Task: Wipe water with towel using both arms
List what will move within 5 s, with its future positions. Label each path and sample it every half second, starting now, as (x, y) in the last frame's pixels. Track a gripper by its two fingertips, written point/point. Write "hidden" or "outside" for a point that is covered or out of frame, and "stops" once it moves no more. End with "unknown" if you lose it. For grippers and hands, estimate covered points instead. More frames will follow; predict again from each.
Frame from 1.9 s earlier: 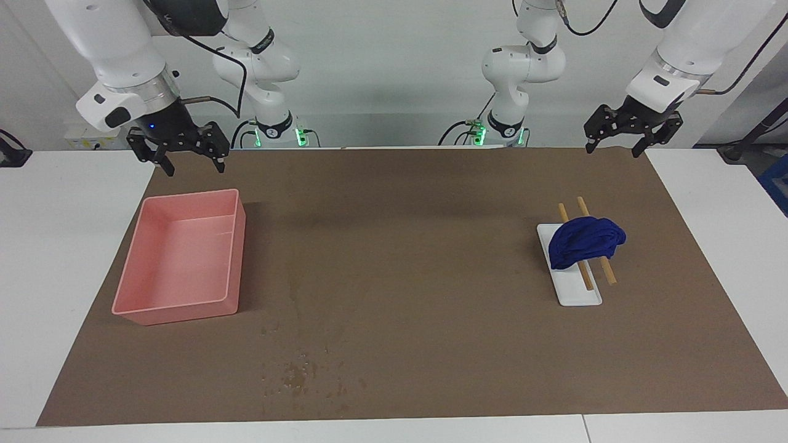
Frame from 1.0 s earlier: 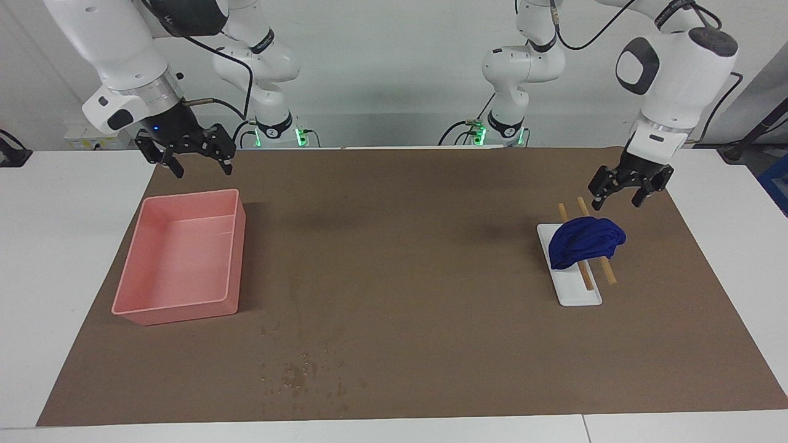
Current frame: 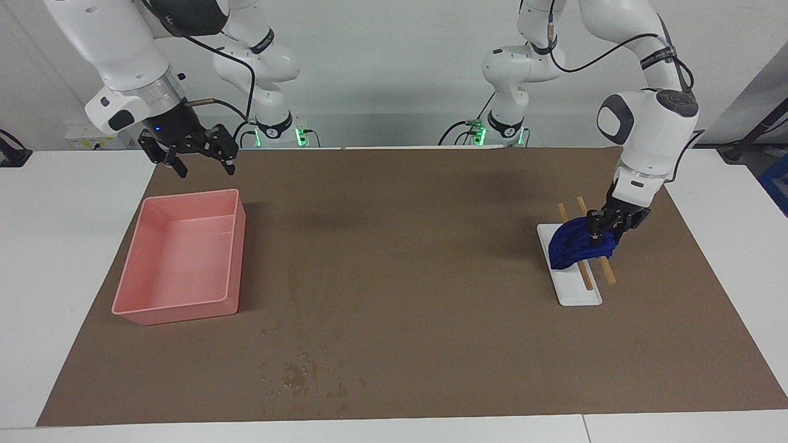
dark blue towel: (581, 241) (581, 241) (568, 245) (509, 233) (457, 227) (405, 221) (398, 215) (397, 214) (398, 214) (396, 213) (374, 221)
robot's left gripper: (596, 243)/(616, 239) (605, 240)/(612, 239) (593, 229)/(595, 227) (540, 197)/(539, 194) (464, 181)/(463, 177) (421, 182)/(420, 179) (406, 174)/(405, 172) (405, 173)/(404, 171) (406, 174)/(405, 171) (410, 176)/(408, 170) (456, 182)/(464, 170)
robot's right gripper: (186, 174)/(231, 172) (187, 174)/(231, 172) (233, 172)/(268, 175) (321, 172)/(338, 182) (377, 173)/(390, 187) (396, 175)/(410, 189) (397, 179)/(408, 195) (404, 193)/(412, 214) (412, 203)/(414, 210) (413, 204)/(414, 206) (376, 195)/(378, 196)

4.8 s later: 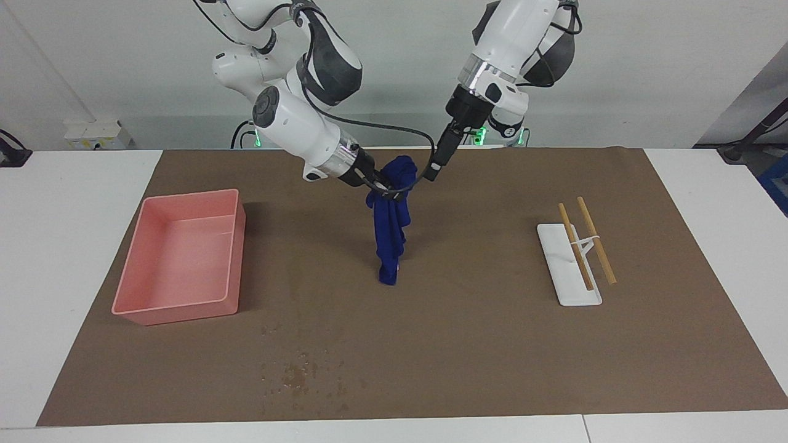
dark blue towel: (392, 214) (340, 234) (307, 245) (311, 254) (311, 273) (316, 292) (312, 299) (290, 297) (240, 257) (177, 218) (170, 222)
robot's left gripper: (431, 179)/(435, 167) (517, 196)/(540, 187) (559, 170)/(602, 165) (568, 154)/(613, 154) (578, 153)/(623, 154) (574, 152)/(617, 155) stops
robot's right gripper: (399, 196)/(401, 198) (324, 192)/(327, 192) (272, 217)/(276, 216) (284, 247)/(287, 246) (291, 278)/(294, 278) (298, 307)/(302, 306) (285, 323)/(289, 322) (248, 278)/(252, 276) (196, 208)/(201, 206) (141, 182)/(147, 180) (149, 190)/(156, 187)

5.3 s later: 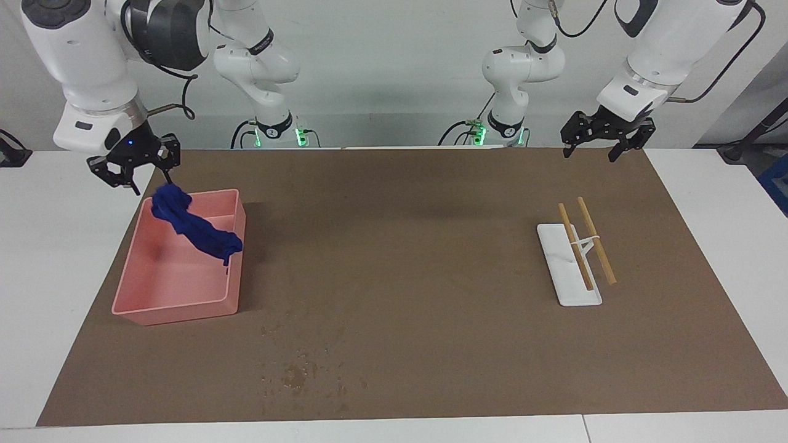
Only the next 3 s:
dark blue towel: (196, 225) (204, 255) stops
robot's right gripper: (137, 191)/(167, 180) (132, 188)/(182, 172) (194, 167)/(244, 161) (184, 166)/(233, 162) (186, 164)/(233, 160) (179, 165)/(227, 162) (178, 167)/(225, 165)

